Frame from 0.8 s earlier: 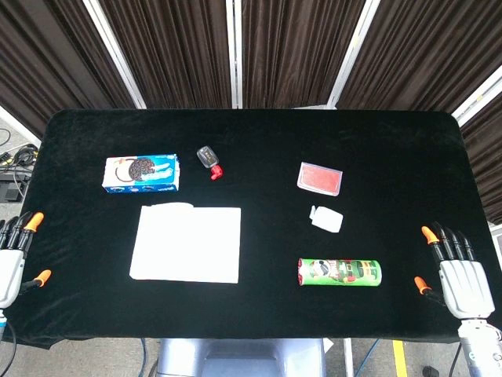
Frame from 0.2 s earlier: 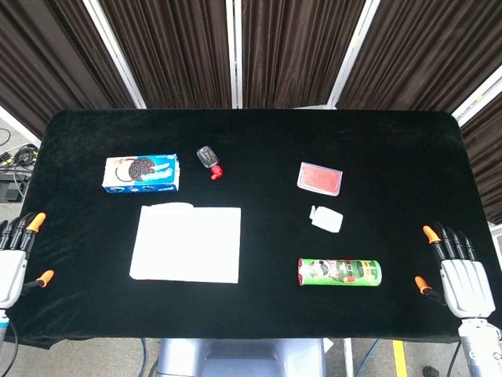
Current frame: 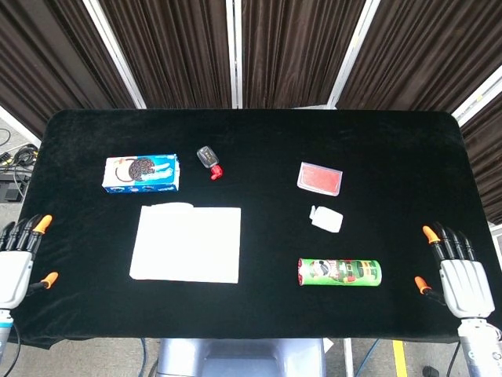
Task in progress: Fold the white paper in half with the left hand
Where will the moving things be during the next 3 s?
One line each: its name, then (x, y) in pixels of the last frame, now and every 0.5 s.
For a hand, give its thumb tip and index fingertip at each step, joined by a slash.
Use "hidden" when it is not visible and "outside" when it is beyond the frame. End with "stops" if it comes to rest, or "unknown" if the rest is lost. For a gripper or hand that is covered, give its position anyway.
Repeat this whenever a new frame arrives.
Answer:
white paper: (187, 243) (187, 243) (187, 243) (187, 243) (187, 241) (197, 241) (208, 243)
left robot hand: (56, 273)/(50, 217) (96, 283)/(104, 230) (131, 282)/(142, 239) (143, 280)/(157, 241) (147, 274)/(162, 235) (158, 254)/(172, 217) (169, 241)/(183, 205)

